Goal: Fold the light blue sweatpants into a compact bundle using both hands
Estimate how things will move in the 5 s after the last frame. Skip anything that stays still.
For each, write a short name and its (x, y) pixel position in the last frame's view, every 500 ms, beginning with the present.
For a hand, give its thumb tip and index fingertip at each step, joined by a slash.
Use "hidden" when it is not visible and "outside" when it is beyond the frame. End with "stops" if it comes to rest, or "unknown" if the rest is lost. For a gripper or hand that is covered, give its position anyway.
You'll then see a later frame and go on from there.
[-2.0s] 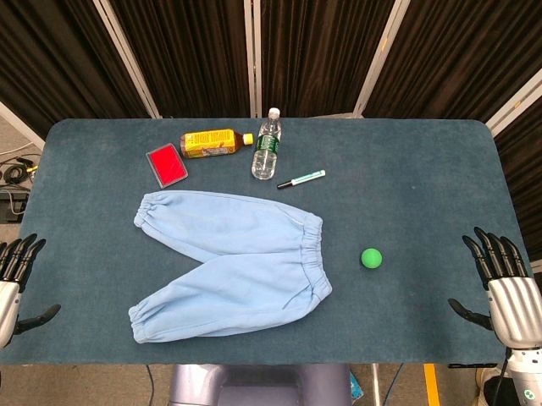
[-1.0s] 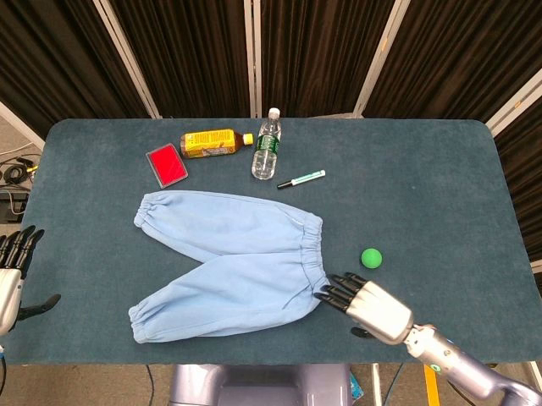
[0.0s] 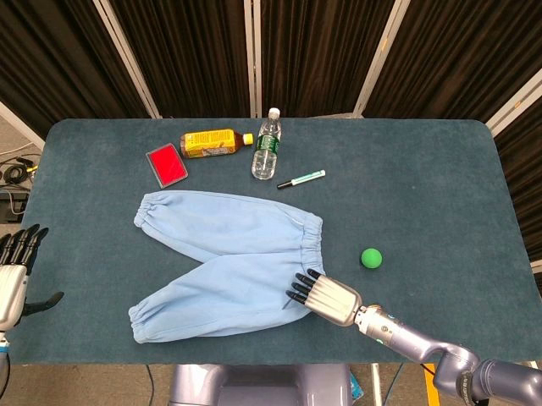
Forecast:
light blue sweatpants: (235, 265) (235, 265) (235, 266) (235, 266) (235, 266) (235, 264) (235, 260) (231, 248) (228, 236) (230, 232) (229, 231)
left robot hand: (63, 293)/(47, 228) (66, 294)/(53, 229) (110, 312)/(120, 266) (138, 341)/(156, 313) (140, 346)/(160, 323) (145, 338)/(161, 319) (146, 315)/(155, 305) (139, 271)/(148, 262) (138, 229)/(145, 218) (141, 206)/(147, 194) (141, 205)/(148, 184)
right robot hand: (311, 308)/(286, 293) (312, 306)/(300, 297) (315, 307)/(298, 293) (314, 306)/(299, 290) (314, 306)/(299, 290) (314, 305)/(301, 291) (313, 301)/(304, 288) (308, 279)/(302, 264) (301, 250)/(298, 235) (296, 230)/(294, 216) (294, 228)/(288, 208)

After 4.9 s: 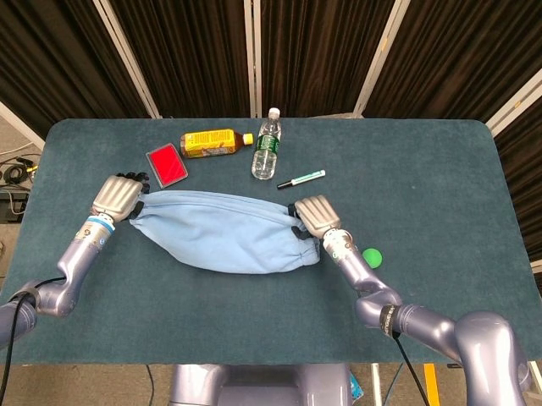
light blue sweatpants: (229, 231) (229, 231) (229, 231) (229, 231) (229, 231) (229, 231) (228, 230) (237, 239) (288, 264) (299, 275) (282, 270)
left robot hand: (142, 204)/(148, 189) (135, 210)/(145, 162) (113, 221)/(116, 171) (88, 245)/(84, 193) (79, 257)/(71, 204) (78, 255)/(70, 202) (79, 255)/(71, 203) (81, 257)/(74, 205) (84, 259)/(78, 207) (86, 259)/(80, 208) (83, 257)/(76, 205)
right robot hand: (293, 228)/(290, 213) (296, 231)/(278, 185) (330, 260)/(298, 217) (327, 280)/(290, 251) (306, 272)/(273, 254) (297, 257)/(274, 242) (293, 255)/(278, 244) (302, 266)/(290, 259) (356, 294)/(343, 287) (355, 297)/(342, 289) (297, 283)/(284, 276)

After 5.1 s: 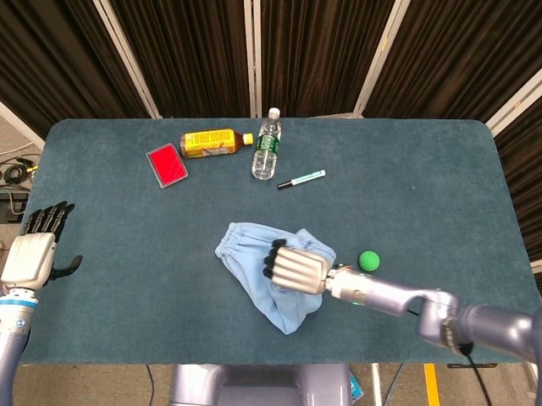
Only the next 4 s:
left robot hand: (81, 256)/(74, 205) (81, 257)/(74, 205) (85, 259)/(80, 208) (87, 261)/(83, 210) (87, 261)/(82, 209) (86, 260)/(81, 208) (85, 260)/(81, 208) (81, 263)/(74, 210) (70, 283)/(56, 222)
right robot hand: (277, 279)/(264, 271) (254, 271)/(220, 249) (290, 254)/(265, 225) (313, 260)/(290, 239) (276, 266)/(251, 251) (255, 276)/(231, 261) (255, 277)/(231, 260) (304, 257)/(280, 235) (414, 282)/(414, 221)

